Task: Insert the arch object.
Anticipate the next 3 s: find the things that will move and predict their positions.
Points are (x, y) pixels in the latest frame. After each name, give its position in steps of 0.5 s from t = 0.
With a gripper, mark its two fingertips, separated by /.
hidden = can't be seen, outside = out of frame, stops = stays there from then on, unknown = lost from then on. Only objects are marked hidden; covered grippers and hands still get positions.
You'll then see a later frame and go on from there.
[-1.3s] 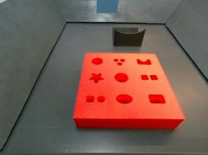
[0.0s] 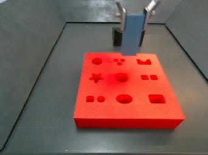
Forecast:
blue arch block: (132, 33) (143, 39) (152, 42) (149, 45) (147, 47) (145, 50) (144, 52)
robot gripper: (123, 31)/(144, 31) (134, 37)/(154, 36) (143, 40)/(162, 40) (141, 43)/(159, 42) (139, 45)/(157, 44) (138, 47)/(156, 47) (136, 49)/(154, 49)

